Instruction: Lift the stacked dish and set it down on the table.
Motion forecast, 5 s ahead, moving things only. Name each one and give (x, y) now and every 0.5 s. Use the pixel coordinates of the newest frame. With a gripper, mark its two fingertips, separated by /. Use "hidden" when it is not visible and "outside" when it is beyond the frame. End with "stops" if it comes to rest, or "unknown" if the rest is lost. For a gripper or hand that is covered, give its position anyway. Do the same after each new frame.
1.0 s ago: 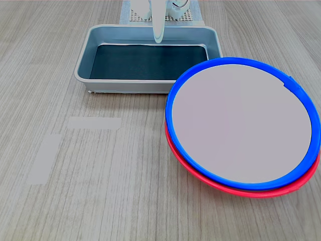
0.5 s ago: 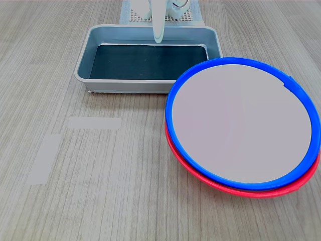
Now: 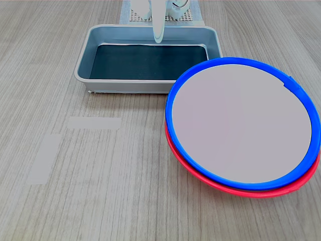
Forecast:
white bowl with blue rim: (243, 124) (243, 124) (243, 124) (243, 124) (244, 120) (247, 101) (222, 88) (109, 103) (88, 126) (87, 136) (86, 134)
white robot gripper: (158, 39)/(159, 43) (160, 36)/(160, 40) (176, 29)/(173, 35) (223, 38)/(207, 40) (241, 70)/(222, 62) (228, 54)/(218, 53) (199, 43)/(197, 47) (118, 56)/(120, 59) (97, 80)/(101, 81) (97, 89)/(101, 89) (100, 78)/(104, 82)

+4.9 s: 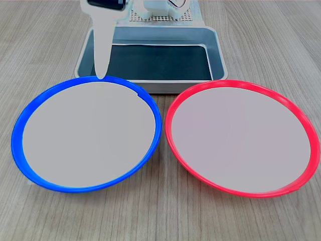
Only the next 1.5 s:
white robot gripper: (100, 78)/(104, 82) outside (163, 33)/(163, 38) (162, 39)/(162, 43)

